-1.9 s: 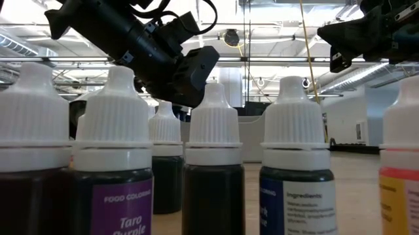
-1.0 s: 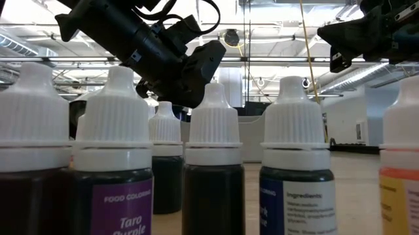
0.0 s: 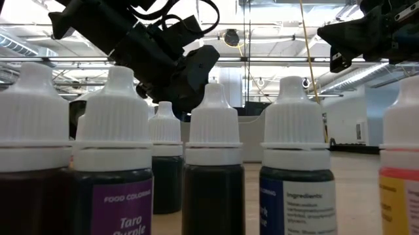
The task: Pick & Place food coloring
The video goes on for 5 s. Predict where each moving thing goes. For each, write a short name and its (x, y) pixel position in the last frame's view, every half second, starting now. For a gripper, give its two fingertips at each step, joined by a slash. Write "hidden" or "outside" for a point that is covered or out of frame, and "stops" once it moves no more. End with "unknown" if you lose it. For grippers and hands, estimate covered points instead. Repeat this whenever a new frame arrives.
robot's left gripper: (202, 115)/(219, 117) (206, 97)/(223, 95) (145, 8)/outside (91, 51)/(90, 50) (106, 68)/(104, 67) (108, 79)/(106, 79) (109, 72)/(107, 71) (102, 73)/(98, 72) (100, 77)/(97, 76) stops
robot's right gripper: (320, 36)/(320, 36) (320, 36)/(320, 36) (322, 41)/(322, 41) (322, 36)/(322, 36) outside/(240, 3) (193, 6)/(206, 14) (189, 49)/(206, 50) (198, 82)/(213, 77) (217, 39)/(223, 45) (219, 77)/(228, 84) (213, 92)/(224, 97)

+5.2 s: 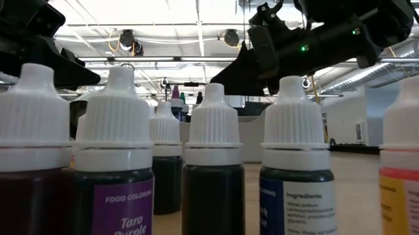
blue-tipped food coloring bottle: hidden hidden hidden (208, 103) (199, 91) (192, 100) (186, 108) (190, 108) (193, 110) stops
robot's left gripper: (100, 78)/(97, 77) (101, 78)/(98, 76) (101, 77)/(98, 76) (104, 78)/(101, 77) (104, 78)/(101, 76) (104, 78)/(101, 76) (103, 78)/(101, 77) (102, 79)/(99, 77) (101, 79)/(98, 77) (103, 80)/(100, 78) (101, 88)/(99, 87)
robot's right gripper: (209, 95)/(220, 100) (205, 107)/(216, 111) (204, 110)/(214, 113) (204, 107)/(208, 109) (197, 94)/(202, 97) (184, 112)/(191, 113) (184, 117)/(191, 118) (189, 105)/(200, 106) (233, 31)/(231, 37) (292, 69)/(292, 69) (299, 65)/(299, 65)

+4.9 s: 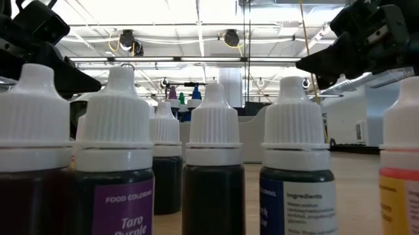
robot's left gripper: (102, 86)/(99, 85) (100, 91)/(97, 89) (98, 100)/(95, 99) (96, 57)/(96, 56) outside outside outside outside outside outside (0, 145)/outside
robot's right gripper: (297, 68)/(297, 68) (313, 48)/(313, 48) (329, 60)/(329, 60) (329, 64)/(329, 64) (329, 60)/(329, 60) stops

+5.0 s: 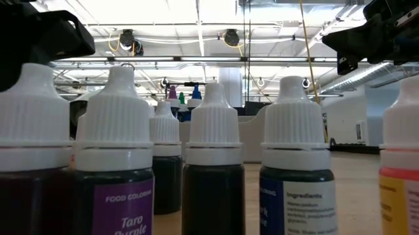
small orange food coloring bottle: hidden hidden hidden hidden (89, 4) (214, 26) (240, 102) (241, 110) (244, 119) hidden hidden
robot's left gripper: (0, 145)/outside outside outside outside outside (229, 27)/(228, 23) (242, 98)/(241, 98) (242, 107)/(242, 108) (248, 117)/(248, 117) (253, 134)/(253, 136) (244, 128)/(244, 131)

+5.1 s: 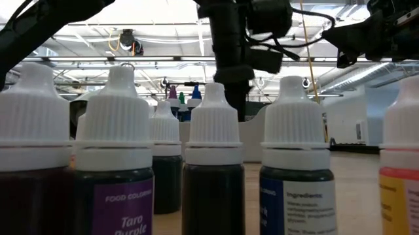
robot's left gripper: (238, 122)/(237, 126) (214, 26)/(213, 13) outside outside outside outside outside outside outside outside outside

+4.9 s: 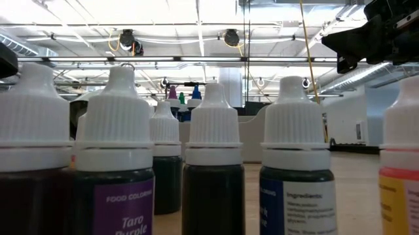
small dark food coloring bottle: hidden hidden hidden hidden hidden hidden hidden (249, 59) (249, 114) hidden hidden
robot's left gripper: outside outside outside outside outside outside outside (250, 63)/(250, 61) (250, 115)/(251, 115) (247, 130)/(247, 130) (247, 131)/(248, 131)

